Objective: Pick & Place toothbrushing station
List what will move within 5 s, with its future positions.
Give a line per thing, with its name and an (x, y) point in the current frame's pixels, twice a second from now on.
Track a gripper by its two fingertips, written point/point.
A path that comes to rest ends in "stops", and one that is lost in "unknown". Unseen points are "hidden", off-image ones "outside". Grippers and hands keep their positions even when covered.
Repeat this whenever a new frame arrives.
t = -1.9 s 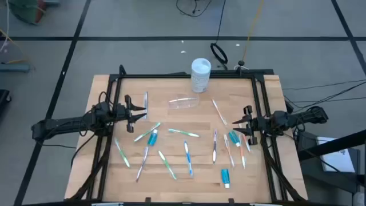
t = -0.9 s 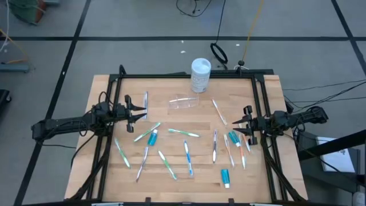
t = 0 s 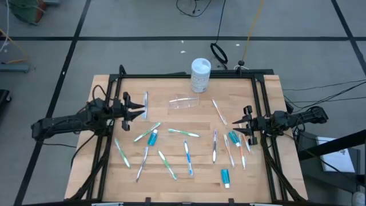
robot's left gripper: (145, 107)/(145, 112) (154, 107)/(155, 111) (161, 112)/(162, 117) (165, 115)/(165, 119) (166, 120)/(166, 124) (170, 108)/(172, 112) (156, 98)/(159, 100) (144, 100)/(147, 102) (147, 100)/(145, 103) (147, 108)/(143, 110) (150, 109)/(147, 110)
robot's right gripper: (231, 131)/(231, 126) (231, 131)/(231, 126) (231, 131)/(231, 126) (231, 130)/(231, 126) (231, 128)/(231, 123) (242, 105)/(245, 101) (238, 105)/(241, 101) stops

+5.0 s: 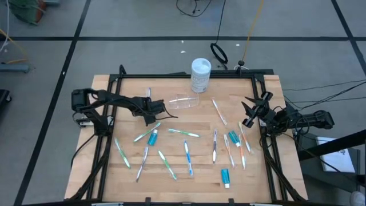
pale blue toothbrush: (148, 102) (155, 95) (162, 88) hidden hidden hidden hidden (170, 105) stops
robot's left gripper: (150, 109)/(147, 110) (151, 109)/(151, 109) (168, 95)/(168, 95) (175, 88)/(175, 88) (169, 93)/(169, 93) (165, 94)/(168, 97) (167, 101)/(170, 105) (169, 119)/(170, 123) (170, 119)/(171, 123) stops
robot's right gripper: (239, 105)/(241, 101) (239, 105)/(241, 101) (239, 104)/(241, 100) (239, 104)/(242, 100) (240, 104)/(242, 100) (240, 104)/(242, 100) (240, 104)/(242, 100) (226, 109)/(227, 105) (207, 123)/(208, 119) (221, 127)/(222, 126) (227, 136)/(227, 136)

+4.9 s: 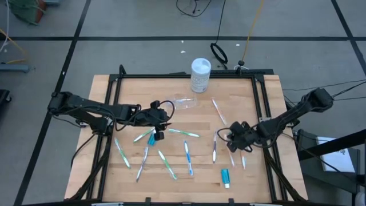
teal toothpaste tube: (153, 138) (153, 138) (153, 138) (153, 138) (153, 138) (153, 137) (158, 137) (188, 113) (182, 101) (178, 92) hidden
robot's left gripper: (171, 118)/(172, 123) (175, 117)/(175, 122) (162, 126)/(164, 130) (157, 126)/(161, 131) (153, 131)/(159, 137) (157, 132)/(160, 135) (163, 132)/(165, 134) (194, 108)/(196, 111) (184, 88)/(187, 90) (182, 85)/(185, 87) (186, 89)/(189, 91)
robot's right gripper: (227, 137)/(228, 136) (220, 130)/(221, 129) (214, 105)/(216, 101) (215, 98)/(220, 91) stops

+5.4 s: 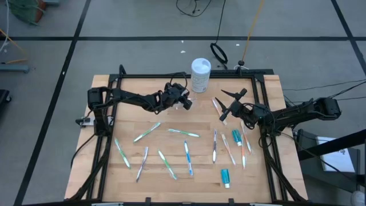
pale blue toothbrush: hidden hidden (170, 105) hidden hidden (168, 100) (166, 98) (165, 95) (164, 92) stops
robot's left gripper: (186, 89)/(189, 92) (187, 88)/(189, 91) (181, 86)/(184, 89) (185, 102)/(187, 106) (172, 85)/(175, 88) (167, 78)/(171, 81) (176, 90)/(178, 93) (172, 101)/(174, 104) (177, 99)/(180, 102) (176, 95)/(181, 101) (176, 96)/(179, 101)

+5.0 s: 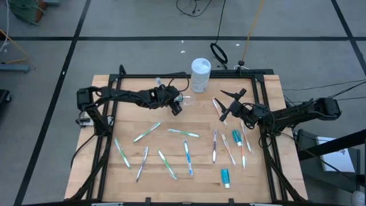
clear plastic toothbrush holder: (180, 100) (180, 100) (180, 99) (179, 99) (179, 96) (178, 94) stops
teal toothpaste tube: (176, 98) (176, 97) (177, 96) (177, 95) (176, 93) (175, 90) hidden hidden hidden hidden hidden
robot's left gripper: (176, 96)/(179, 101) (177, 95)/(181, 101) (179, 93)/(184, 99) (179, 93)/(183, 98) (177, 89)/(182, 94) (176, 84)/(181, 89) (177, 82)/(181, 88) (176, 84)/(181, 90) (175, 85)/(179, 90) (172, 87)/(177, 93) (169, 91)/(172, 95)

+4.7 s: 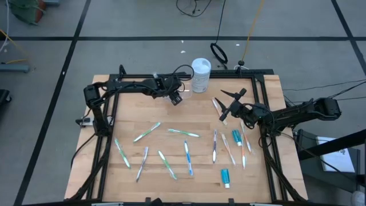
robot's left gripper: (170, 88)/(174, 94) (169, 91)/(171, 94) (173, 84)/(175, 87) (171, 84)/(173, 87) (174, 88)/(173, 92) (173, 87)/(172, 90) (174, 83)/(173, 89) (175, 82)/(175, 89) (171, 71)/(173, 78) (159, 77)/(162, 84) (162, 85)/(165, 91)
robot's right gripper: (215, 97)/(221, 90) (215, 97)/(221, 90) (215, 97)/(221, 90) (216, 96)/(221, 89) (216, 96)/(221, 90) (215, 97)/(221, 90) (216, 96)/(221, 90) (215, 97)/(221, 90) (213, 100)/(217, 93) (205, 115)/(208, 108) (218, 116)/(222, 111)

